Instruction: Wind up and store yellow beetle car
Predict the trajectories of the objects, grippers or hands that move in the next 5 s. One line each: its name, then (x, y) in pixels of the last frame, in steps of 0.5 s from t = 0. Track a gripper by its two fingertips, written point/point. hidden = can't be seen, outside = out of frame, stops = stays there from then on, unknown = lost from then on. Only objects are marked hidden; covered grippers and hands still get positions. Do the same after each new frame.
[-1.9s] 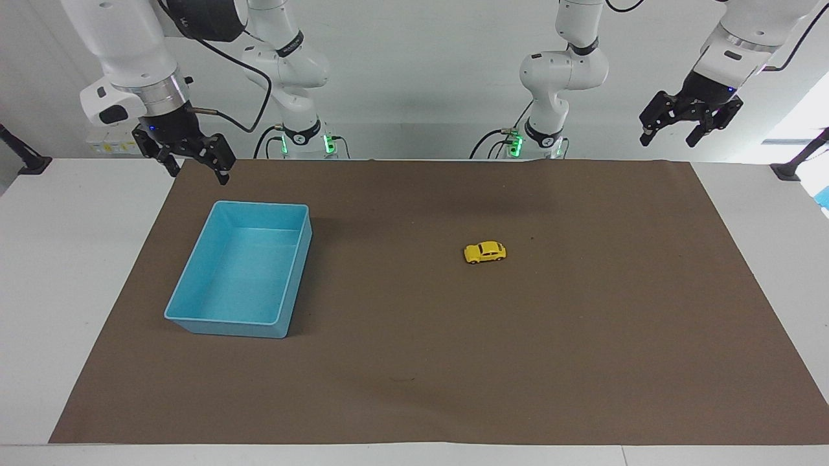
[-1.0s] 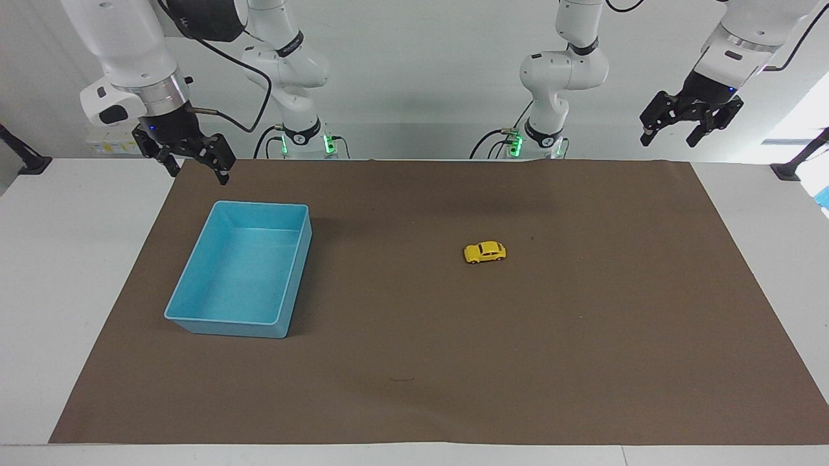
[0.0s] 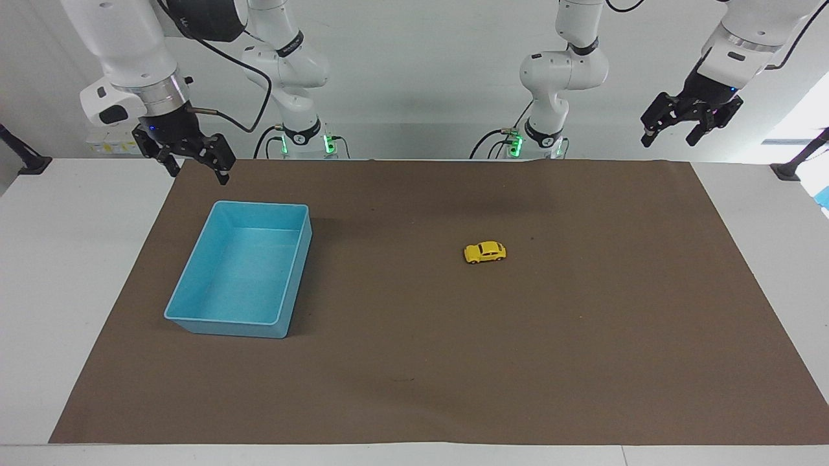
robot's left gripper: (648, 143)/(690, 142) (646, 146)/(686, 141) (646, 146)/(685, 141) (646, 146)/(685, 141) (646, 146)/(685, 141) (645, 147)/(677, 136) (636, 162)/(653, 137) (611, 190)/(610, 158) (598, 211)/(583, 180) (591, 222)/(571, 192) (563, 238)/(541, 209)

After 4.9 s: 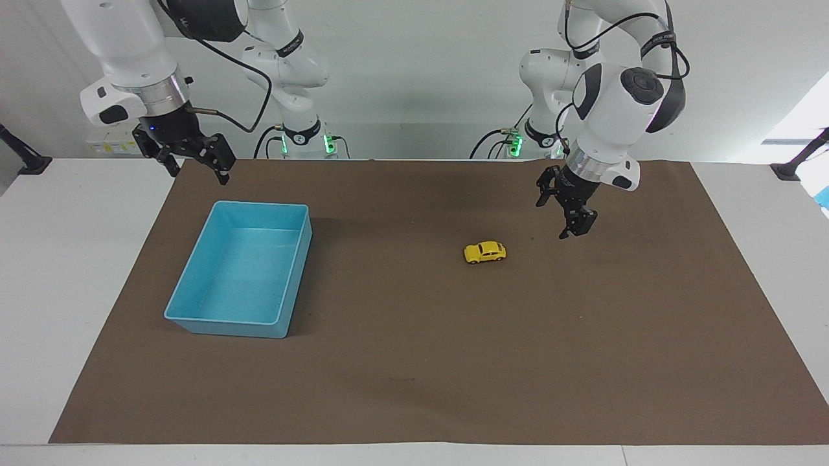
yellow beetle toy car: (484, 252) (484, 252) (484, 252) (483, 252) (482, 252) (482, 252) (483, 252) (494, 252) (517, 250) (519, 252) (466, 261)
robot's left gripper: (564, 237)/(542, 207) (525, 249)/(504, 221) (491, 248)/(476, 221) (488, 249)/(474, 223) (500, 257)/(484, 232) (491, 256)/(479, 235) (487, 255)/(481, 244) (499, 255)/(493, 244) (531, 254)/(524, 243) (539, 257)/(530, 242) (549, 267)/(531, 239)

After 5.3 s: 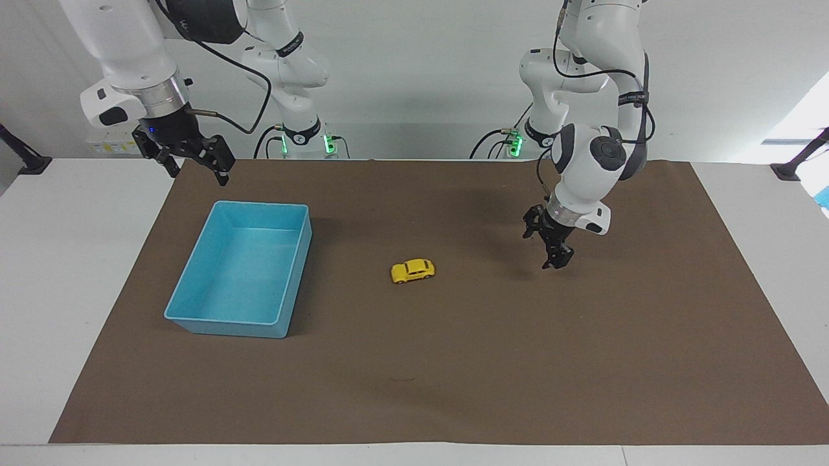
yellow beetle toy car: (412, 271) (329, 292) (326, 293) (326, 293) (326, 293) (326, 293) (326, 293) (326, 293) (327, 292) (330, 281) (334, 264)
robot's left gripper: (546, 267)/(528, 239) (543, 270)/(525, 242) (546, 271)/(526, 242) (580, 260)/(560, 227) (589, 251)/(579, 220) (599, 246)/(599, 220) (604, 243)/(622, 222) (600, 219)/(635, 207) (590, 193)/(633, 192) (618, 171)/(662, 174) (651, 161)/(695, 160)
robot's right gripper: (177, 174)/(223, 182) (190, 185)/(233, 195) (213, 196)/(251, 210) (242, 204)/(275, 223) (274, 217)/(301, 240) (303, 244)/(319, 272) (314, 268)/(316, 300) (328, 279)/(326, 310) (329, 282)/(330, 304) (343, 275)/(344, 292) (341, 258)/(343, 275)

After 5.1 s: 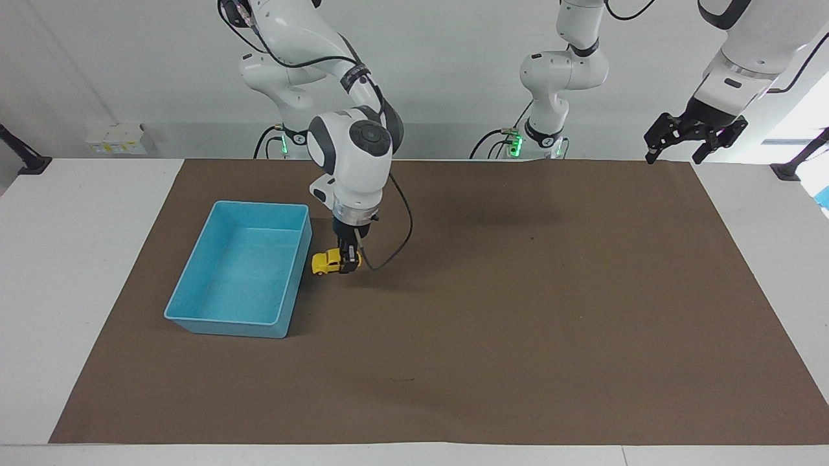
yellow beetle toy car: (334, 261) (307, 248) (287, 241) (227, 248) (203, 246) (208, 247) (215, 253) (227, 256) (245, 260) (257, 261) (262, 261)
robot's right gripper: (340, 254)/(343, 271) (313, 238)/(320, 255) (296, 229)/(308, 244) (231, 234)/(247, 246) (202, 234)/(221, 242) (205, 236)/(225, 241) (214, 246)/(232, 251) (223, 251)/(242, 254) (239, 254)/(258, 255) (239, 253)/(271, 254) (218, 240)/(256, 241)

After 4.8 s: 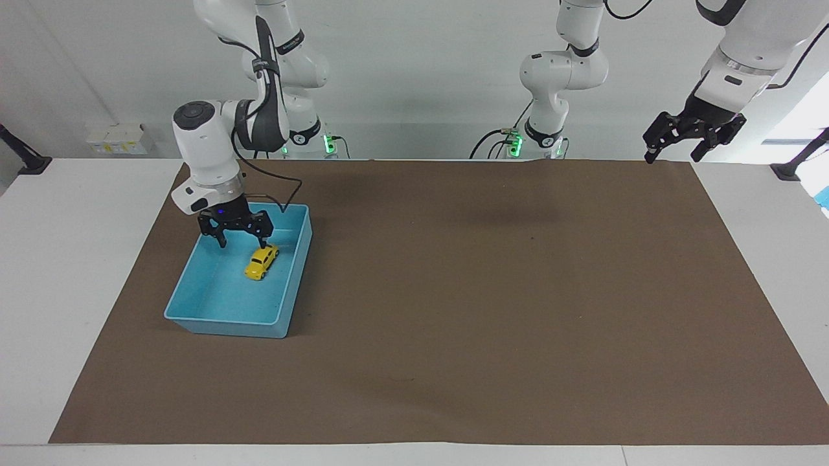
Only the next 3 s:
robot's right gripper: (225, 246)/(262, 247) (197, 219)/(238, 222) (187, 176)/(228, 181) (182, 164)/(225, 169) (176, 171)/(221, 177) stops

